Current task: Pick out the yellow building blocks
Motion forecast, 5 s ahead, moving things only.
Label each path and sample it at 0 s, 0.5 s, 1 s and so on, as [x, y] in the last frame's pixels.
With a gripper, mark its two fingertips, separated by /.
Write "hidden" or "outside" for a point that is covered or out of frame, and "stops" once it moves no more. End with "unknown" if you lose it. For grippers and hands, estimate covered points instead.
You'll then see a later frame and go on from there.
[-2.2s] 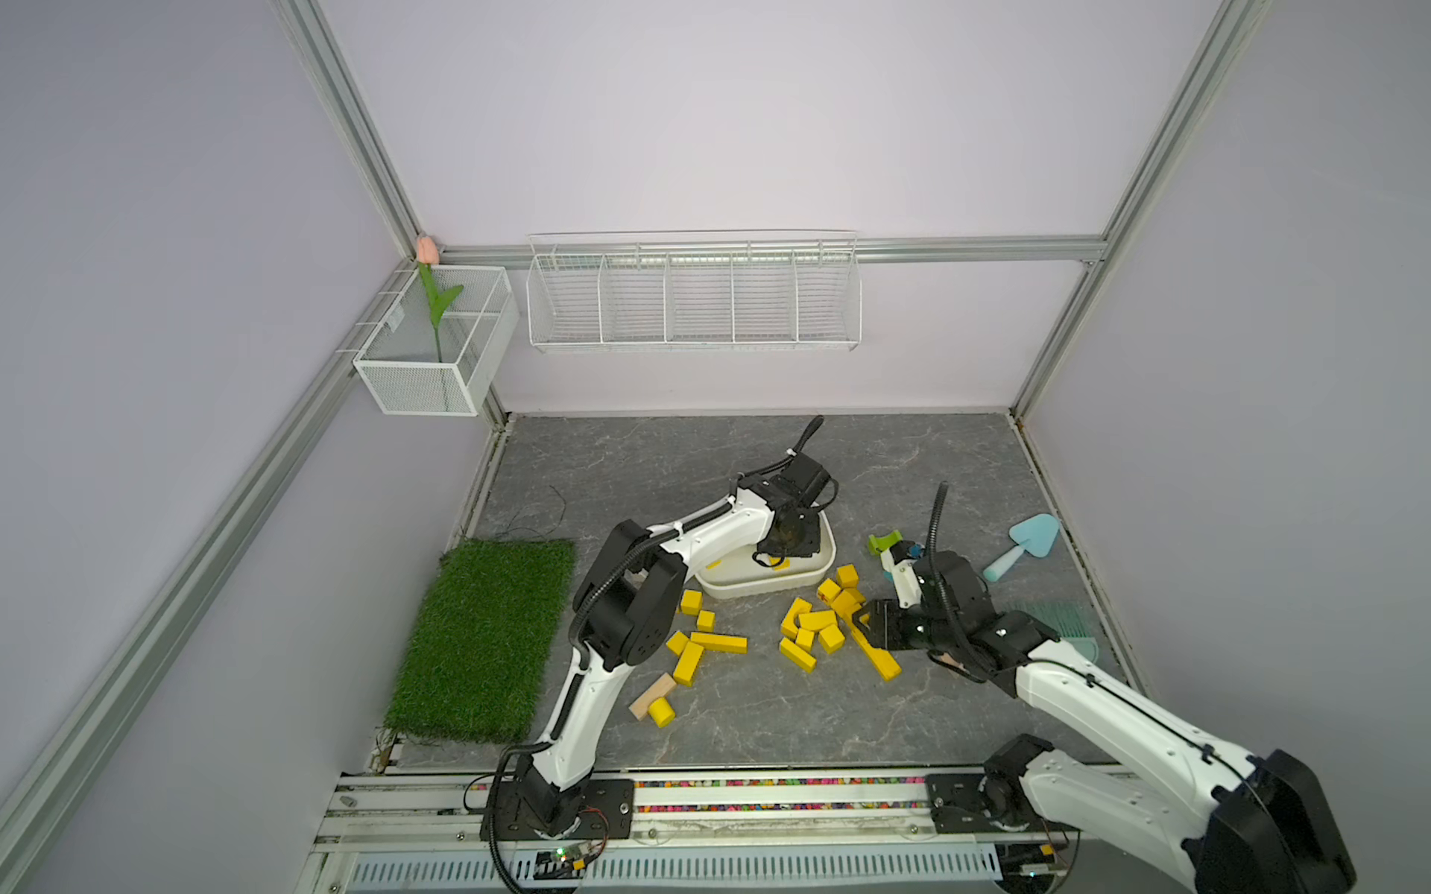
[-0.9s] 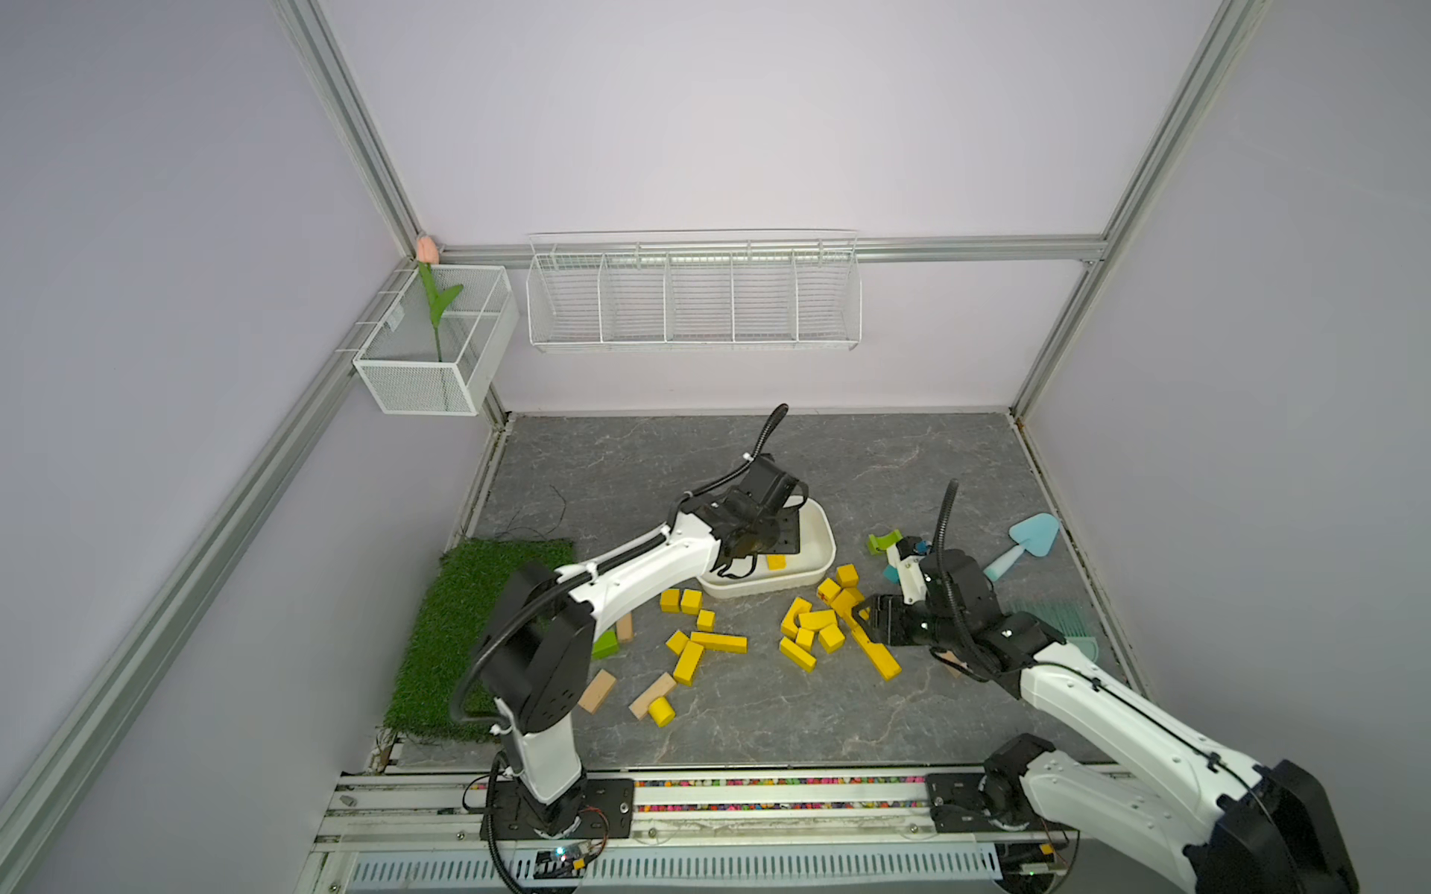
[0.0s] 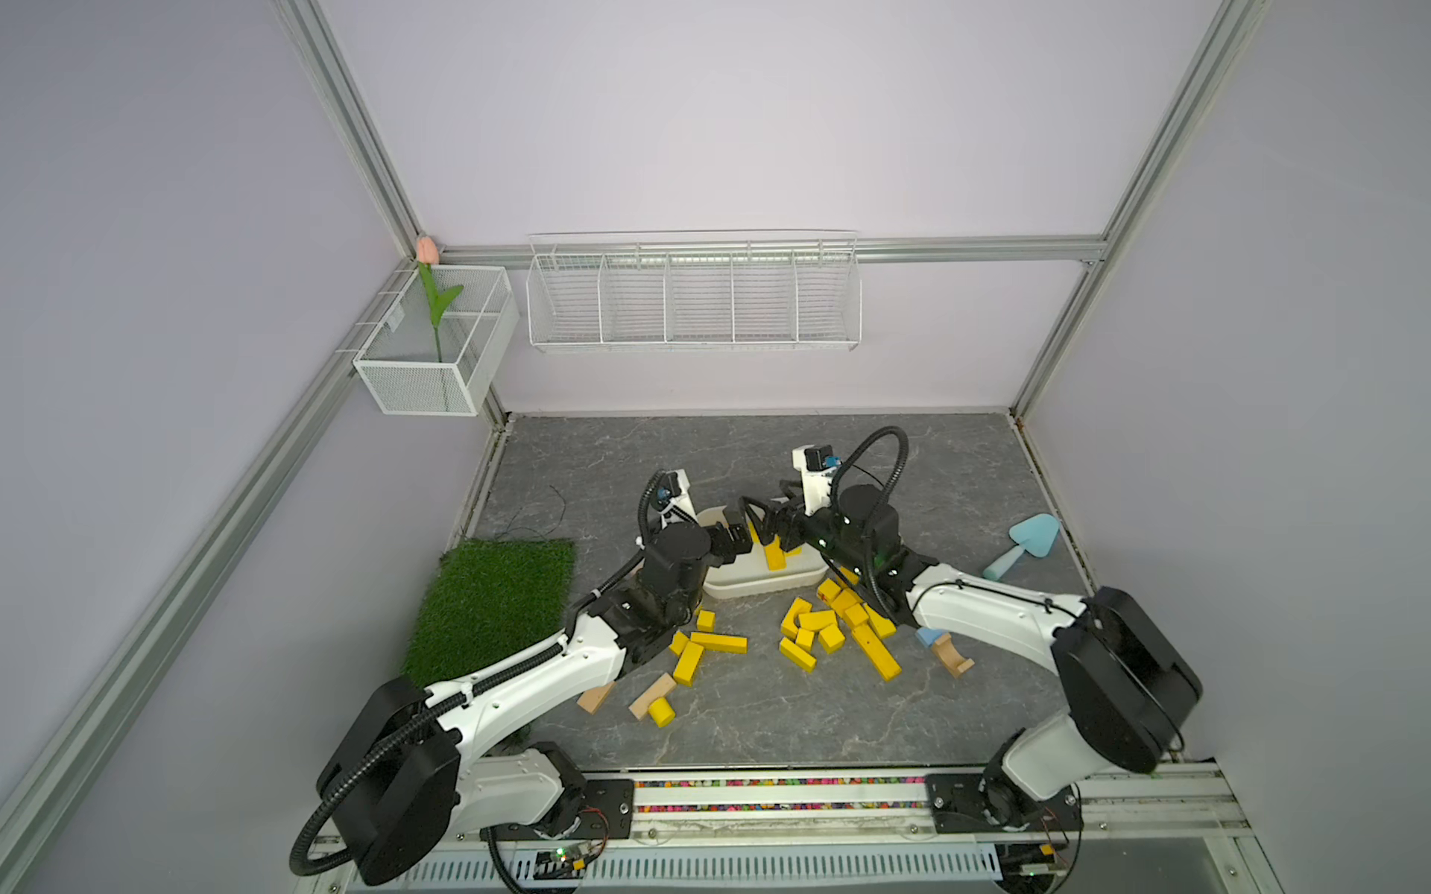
yellow triangular block: [677, 644] [677, 644] [677, 644] [677, 644] [677, 644] [677, 644] [678, 638] [679, 624] [679, 609] hidden hidden
robot's left gripper: [684, 509]/[741, 499] [685, 475]/[740, 462] [660, 474]/[721, 461] [634, 558]/[693, 548] [648, 618]/[688, 606] [660, 643]/[689, 633] [665, 646]/[692, 636] [671, 634]/[687, 629] [665, 616]/[682, 612] [701, 541]/[717, 538] [762, 514]/[778, 514]
robot's right gripper: [742, 497]/[778, 482] [685, 482]/[721, 465] [799, 458]/[837, 462] [852, 528]/[881, 547] [858, 578]/[889, 596] [858, 591]/[889, 609] stops

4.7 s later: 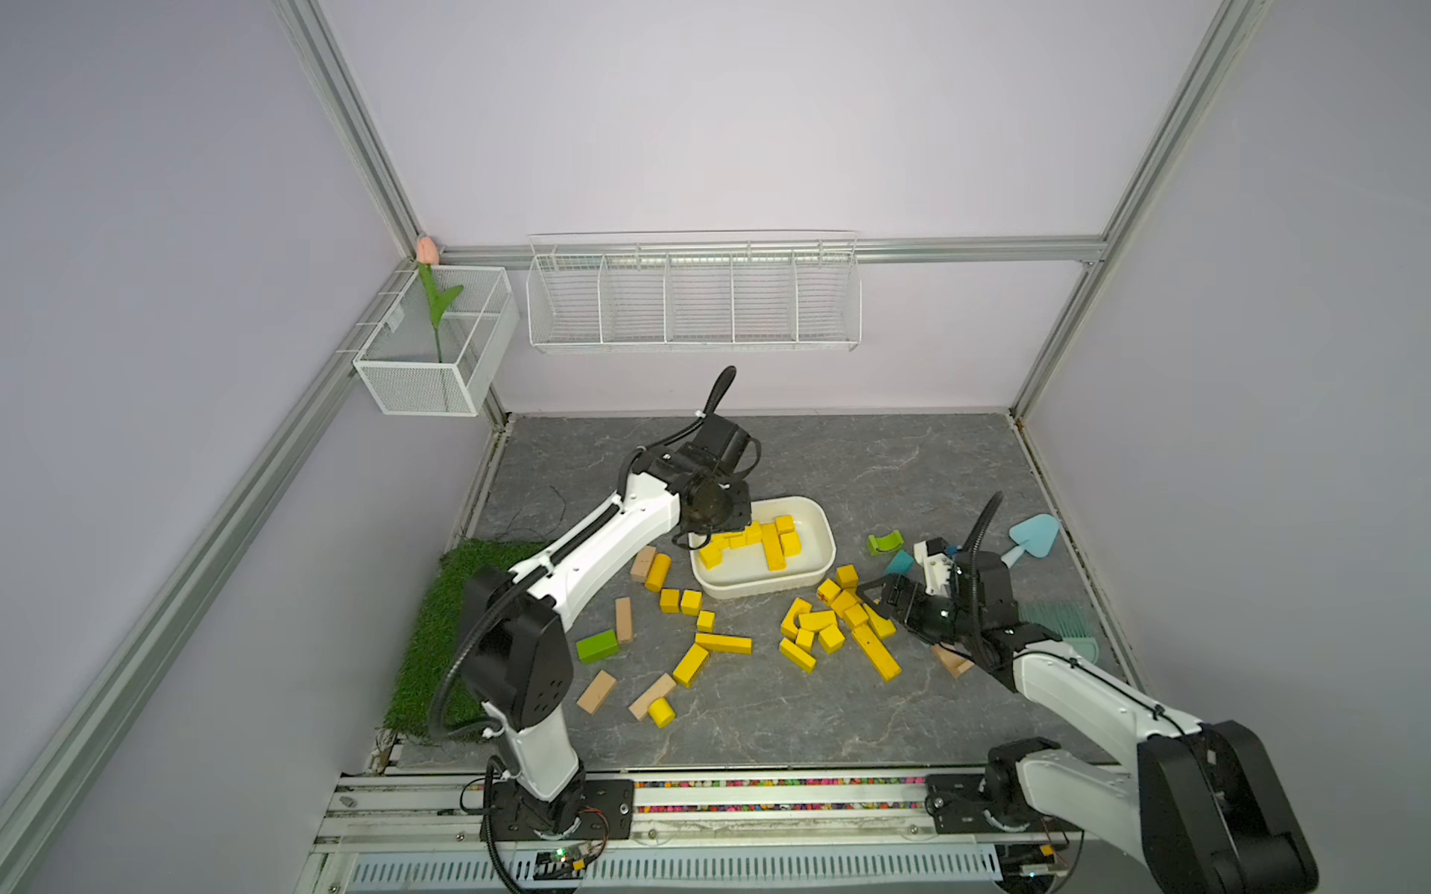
robot's left gripper: [727, 521]/[743, 519] [779, 507]/[794, 507] [800, 510]/[815, 509] [805, 516]/[820, 515] [800, 513]/[819, 511] [799, 509]/[820, 508] [787, 514]/[808, 513] [740, 546]/[762, 545] [660, 592]/[708, 583] [635, 610]/[688, 590] [635, 619]/[686, 596]

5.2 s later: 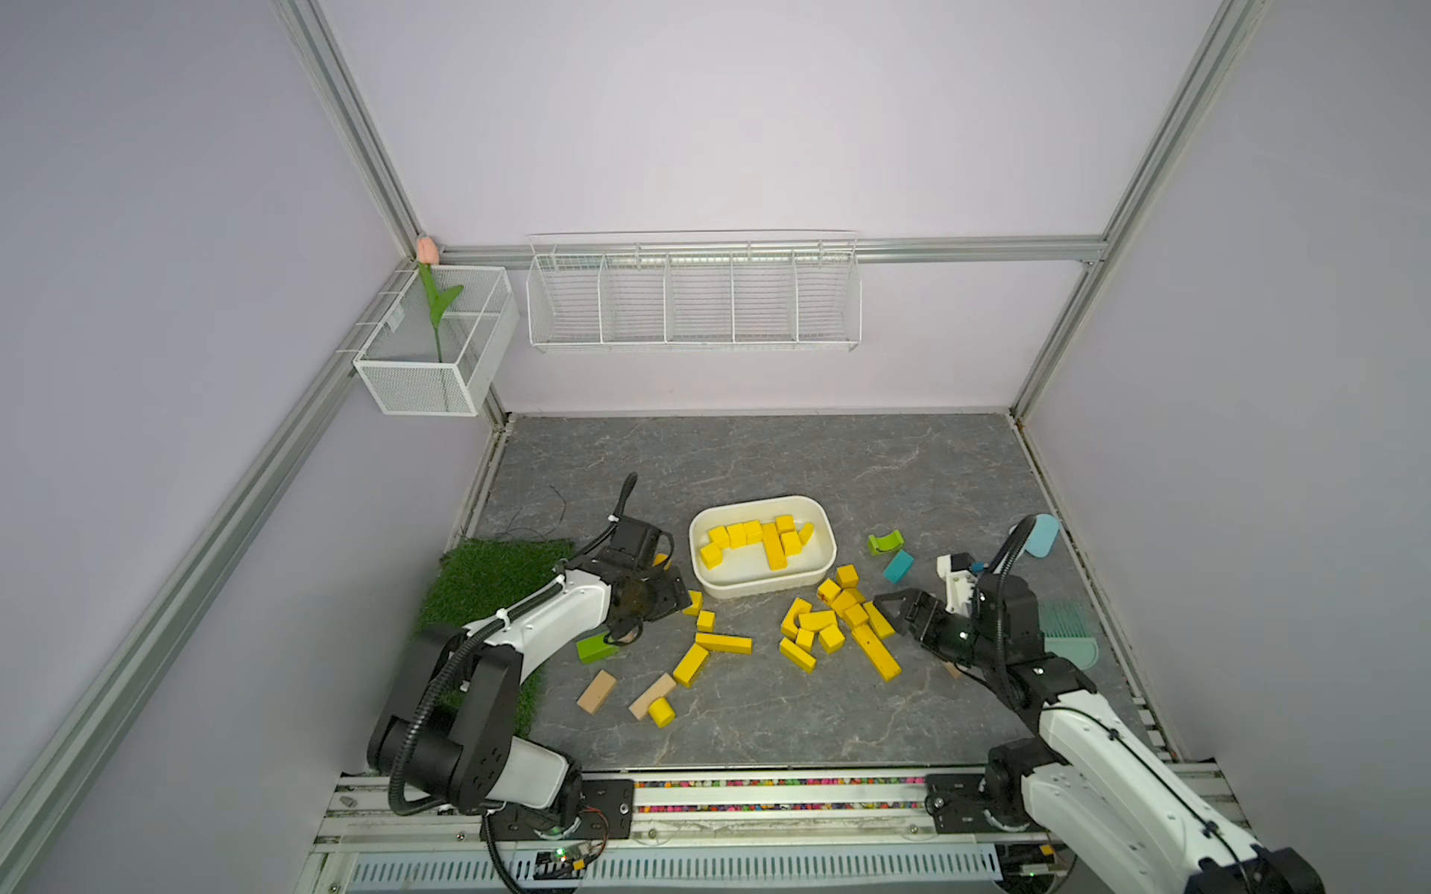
robot's left gripper: [638, 620]/[684, 598] [650, 607]/[673, 595] [655, 603]/[669, 595] [654, 605]/[667, 598] [649, 608]/[662, 600] [649, 606]/[662, 599] [650, 604]/[663, 597] [651, 607]/[664, 600] [651, 609]/[664, 602] [651, 601]/[664, 594] [673, 560]/[687, 556]
robot's right gripper: [875, 600]/[902, 618] [875, 600]/[902, 618] [875, 600]/[902, 618] [876, 599]/[903, 616] [849, 556]/[882, 554] [762, 486]/[794, 466] [731, 500]/[749, 484] [725, 489]/[741, 473] [738, 477]/[753, 462] [819, 490]/[847, 477] [866, 609]/[901, 617]

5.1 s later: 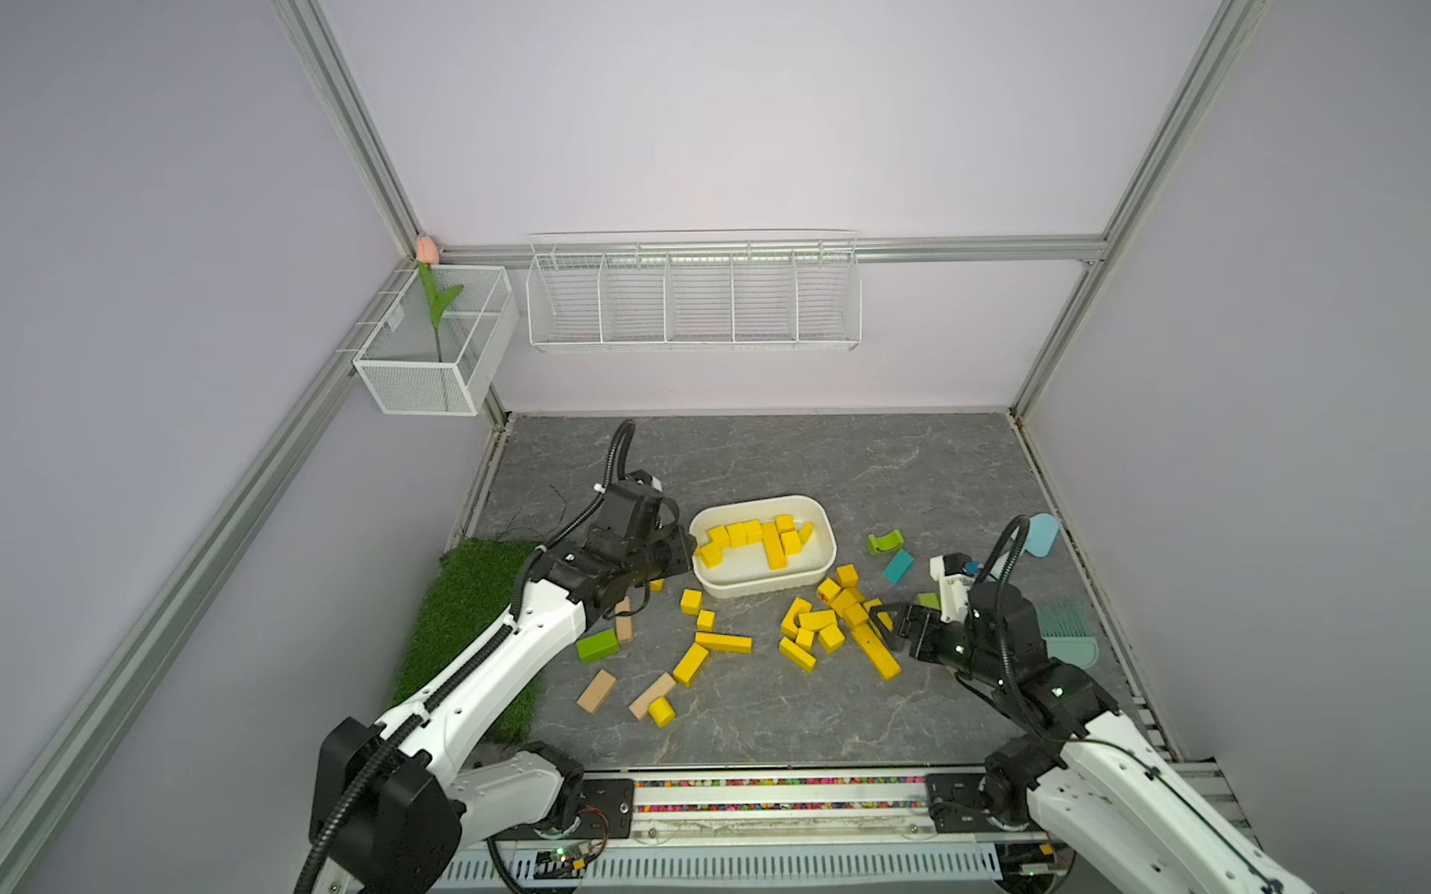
robot's left gripper: [679, 547]/[694, 544] [766, 524]/[780, 524] [808, 524]/[822, 524] [813, 535]/[827, 535] [811, 536]/[825, 536] [813, 525]/[827, 525] [811, 523]/[825, 524] [783, 508]/[813, 508] [714, 536]/[739, 535] [678, 579]/[702, 577] [683, 580]/[704, 578]

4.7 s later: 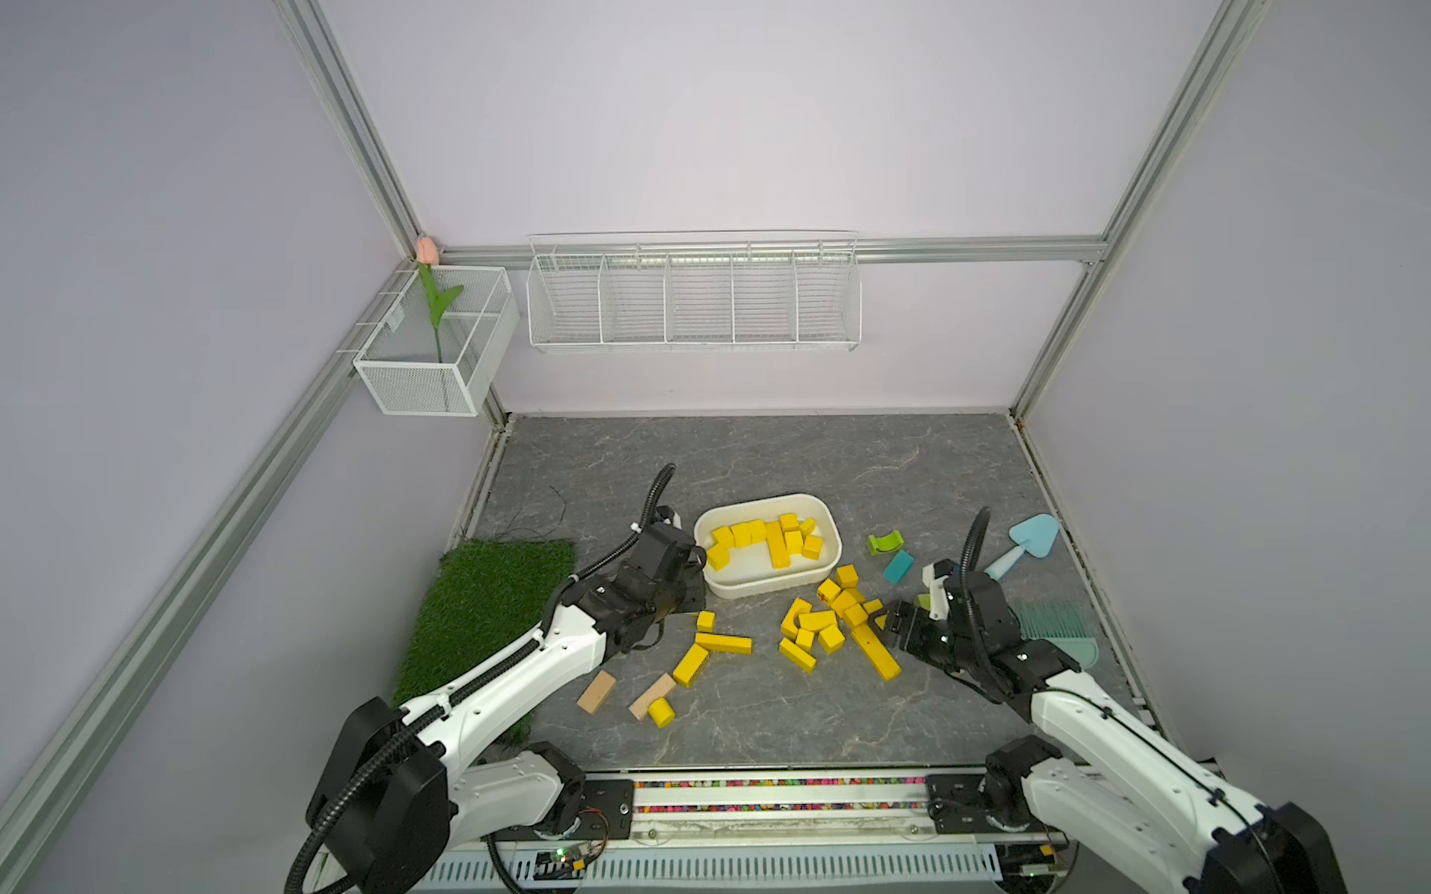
robot's right gripper: [870, 617]/[908, 634] [869, 616]/[908, 634] [870, 619]/[899, 633] [870, 615]/[897, 626] [864, 617]/[892, 625] [868, 617]/[889, 623] [867, 615]/[889, 620] [870, 615]/[887, 619] [876, 617]/[892, 620] [868, 611]/[885, 614] [844, 571]/[861, 571]

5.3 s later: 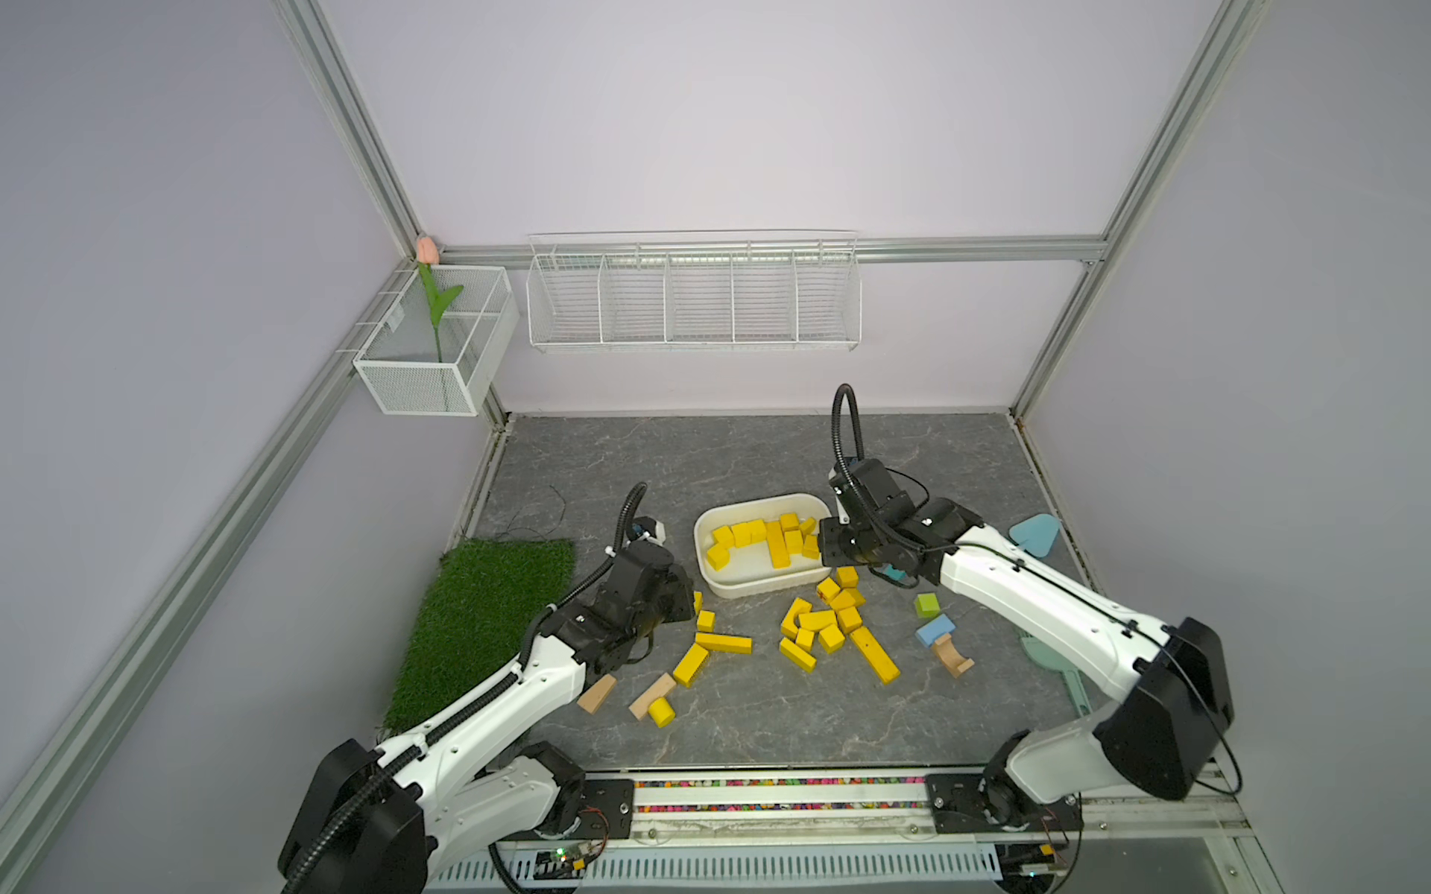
robot's right gripper: [821, 539]/[838, 539] [791, 534]/[807, 533] [778, 529]/[793, 527] [771, 518]/[786, 514] [778, 536]/[792, 532] [777, 527]/[791, 525] [768, 527]/[782, 525] [767, 529]/[781, 526] [766, 528]/[785, 524] [769, 524]/[788, 520] [811, 549]/[832, 545]

